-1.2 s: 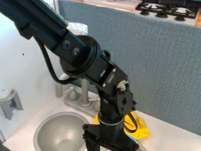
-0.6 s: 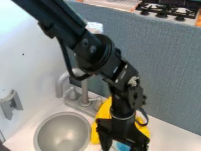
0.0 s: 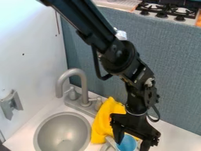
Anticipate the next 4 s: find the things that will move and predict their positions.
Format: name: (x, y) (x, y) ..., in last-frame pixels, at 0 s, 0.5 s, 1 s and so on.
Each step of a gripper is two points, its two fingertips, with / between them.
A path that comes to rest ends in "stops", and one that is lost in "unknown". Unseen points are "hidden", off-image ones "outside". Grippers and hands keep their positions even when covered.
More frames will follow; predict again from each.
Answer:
black robot gripper: (119, 145)/(143, 150) (126, 149)/(150, 150) (124, 150)/(145, 150) (125, 150)/(143, 150) (126, 150)/(138, 150) (128, 150)/(132, 150) (130, 150)/(133, 150) outside outside

